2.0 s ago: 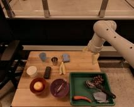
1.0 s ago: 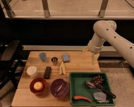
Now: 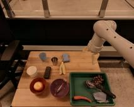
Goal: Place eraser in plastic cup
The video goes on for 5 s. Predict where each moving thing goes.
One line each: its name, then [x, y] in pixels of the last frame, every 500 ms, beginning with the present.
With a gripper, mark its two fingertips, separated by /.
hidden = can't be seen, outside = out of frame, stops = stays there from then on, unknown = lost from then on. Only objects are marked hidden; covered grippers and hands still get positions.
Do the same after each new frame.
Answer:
robot's right gripper: [93, 65]/[83, 54] [92, 63]/[82, 52] [85, 62]/[75, 53] [79, 63]/[68, 54] [79, 63]/[68, 54] [72, 66]/[61, 57] [64, 69]/[53, 61] [59, 70]/[48, 63] [58, 70]/[47, 64] [55, 72]/[44, 66] [50, 70]/[39, 66]

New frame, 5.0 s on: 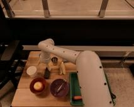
black rectangular eraser: [48, 73] [48, 73] [48, 73] [45, 73] [44, 69] [44, 68] [43, 69] [44, 69] [46, 70] [50, 66] [50, 57]
robot's right gripper: [50, 70]/[39, 66] [51, 70]/[40, 66] [52, 70]/[42, 67] [48, 70]/[45, 69] [46, 65]/[45, 65] [46, 65]/[45, 64] [46, 65]/[45, 65] [46, 66]/[45, 65] [49, 66]/[48, 66] [52, 63]/[52, 62] [53, 54]/[53, 53]

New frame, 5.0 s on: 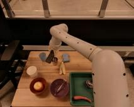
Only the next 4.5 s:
black rectangular eraser: [50, 57] [50, 51] [51, 49] [52, 47] [50, 47] [49, 48] [44, 49] [43, 51] [43, 52] [43, 53]
robot's right gripper: [53, 54]/[53, 53] [53, 46]/[52, 46] [54, 46]/[53, 46] [54, 44]/[53, 43] [52, 43]/[52, 43] [51, 44]/[51, 43] [46, 45]/[45, 44] [45, 46]/[44, 46] [47, 49]/[43, 47] [50, 51]/[39, 46]

